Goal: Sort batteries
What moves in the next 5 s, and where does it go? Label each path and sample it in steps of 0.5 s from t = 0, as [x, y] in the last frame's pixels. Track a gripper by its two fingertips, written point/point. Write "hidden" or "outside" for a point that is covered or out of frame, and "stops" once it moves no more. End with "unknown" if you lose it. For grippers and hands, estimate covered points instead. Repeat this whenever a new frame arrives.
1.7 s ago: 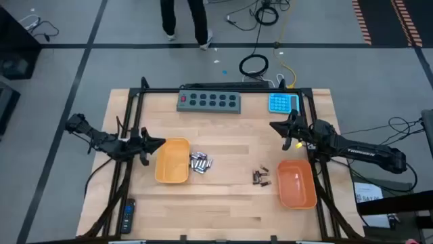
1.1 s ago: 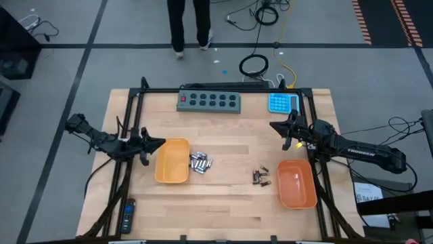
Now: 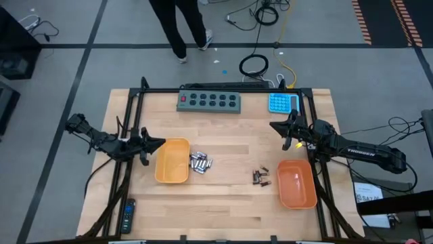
yellow tray: [173, 160] [173, 160] [173, 160] [173, 160] [173, 160] [173, 160] [173, 160] [173, 160] [173, 160] [170, 159] [164, 158]
robot's left gripper: [166, 140]/[166, 141] [166, 140]/[166, 141] [165, 138]/[165, 139] [164, 135]/[164, 136] [162, 133]/[163, 134] [162, 133]/[163, 134] [163, 126]/[163, 127] [185, 131]/[185, 132] [204, 144]/[204, 152] [198, 162]/[197, 168] [178, 162]/[177, 167]
robot's right gripper: [270, 123]/[270, 123] [272, 117]/[272, 117] [271, 120]/[271, 120] [269, 125]/[269, 125] [270, 121]/[270, 121] [269, 124]/[269, 124] [267, 128]/[267, 128] [256, 129]/[256, 129] [250, 137]/[250, 137] stops

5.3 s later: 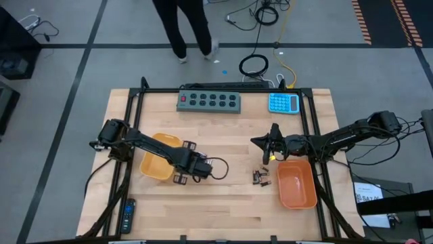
silver battery: [201, 155] hidden hidden hidden hidden hidden hidden hidden [162, 146] stops
robot's left gripper: [188, 158]/[186, 164] [204, 149]/[203, 155] [204, 153]/[203, 159] [204, 150]/[203, 153] [205, 150]/[204, 152] [189, 149]/[189, 151] [169, 147]/[171, 155] [191, 144]/[192, 154] [195, 144]/[194, 153] [194, 143]/[193, 152] [195, 148]/[193, 157]

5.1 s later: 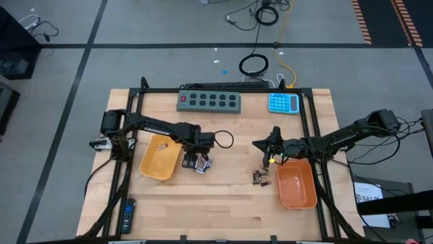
robot's left gripper: [195, 148]/[193, 157] [194, 146]/[193, 155] [197, 144]/[196, 153] [197, 141]/[197, 150] [197, 140]/[199, 148] [195, 142]/[196, 147] [197, 143]/[198, 145] [198, 142]/[199, 144] [167, 151]/[168, 154] [159, 137]/[163, 144] [163, 131]/[167, 138]

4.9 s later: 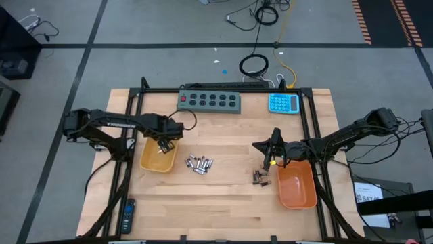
robot's left gripper: [160, 131]/[164, 137] [187, 151]/[187, 159] [199, 164]/[198, 172] [200, 166]/[199, 174] [199, 171]/[198, 175] [197, 173]/[196, 178] [196, 173]/[195, 175] [176, 157]/[177, 159] [167, 147]/[169, 156] [190, 149]/[191, 159] [204, 148]/[206, 158]
robot's right gripper: [252, 144]/[252, 144] [252, 144]/[252, 144] [252, 145]/[252, 145] [252, 145]/[252, 145] [252, 145]/[252, 145] [252, 145]/[252, 145] [252, 146]/[252, 146] [252, 146]/[252, 146] [252, 148]/[252, 147] [247, 167]/[248, 160] [255, 178]/[257, 170]

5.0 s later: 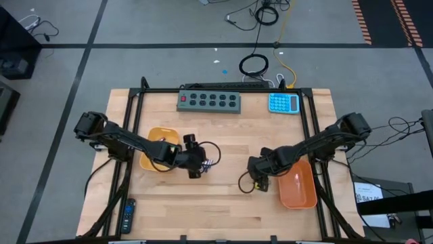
orange tray: [296, 184] [296, 184] [296, 184] [296, 184] [296, 184] [296, 184] [296, 183] [296, 183] [295, 182] [285, 168] [284, 163]
black battery: hidden hidden hidden hidden hidden hidden hidden hidden [266, 165] hidden [262, 157]
robot's right gripper: [255, 178]/[257, 170] [256, 178]/[258, 170] [262, 175]/[265, 167] [261, 169]/[264, 161] [261, 169]/[262, 167] [262, 154]/[262, 154] [277, 171]/[277, 170] [288, 182]/[292, 176] [277, 175]/[281, 170] [269, 159]/[272, 154] [278, 154]/[281, 148]

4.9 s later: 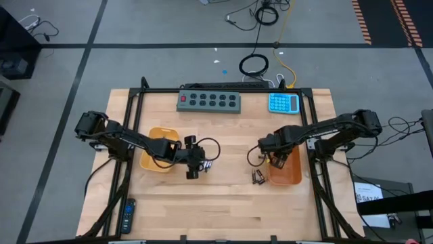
orange tray: [284, 163] [284, 163] [284, 163] [284, 163] [284, 165] [284, 165] [285, 165] [291, 166] stops
black battery: hidden [277, 165] [277, 165] [277, 165] [277, 166] hidden hidden hidden hidden [284, 172] [284, 172]
black battery: [262, 157] hidden hidden hidden hidden hidden hidden hidden hidden [292, 169] [293, 168]
robot's left gripper: [203, 153]/[204, 163] [204, 154]/[205, 164] [204, 155]/[204, 164] [204, 155]/[204, 165] [205, 155]/[205, 165] [205, 155]/[205, 165] [205, 155]/[205, 165] [205, 154]/[205, 164] [208, 154]/[208, 164] [214, 156]/[215, 167] [209, 158]/[211, 168]
robot's right gripper: [281, 154]/[283, 149] [250, 161]/[252, 155] [261, 164]/[261, 157] [260, 162]/[260, 158] [253, 158]/[253, 158] [278, 161]/[278, 161] [281, 175]/[285, 169] [306, 182]/[306, 176] [269, 180]/[270, 175] [254, 175]/[255, 171] [258, 176]/[260, 171]

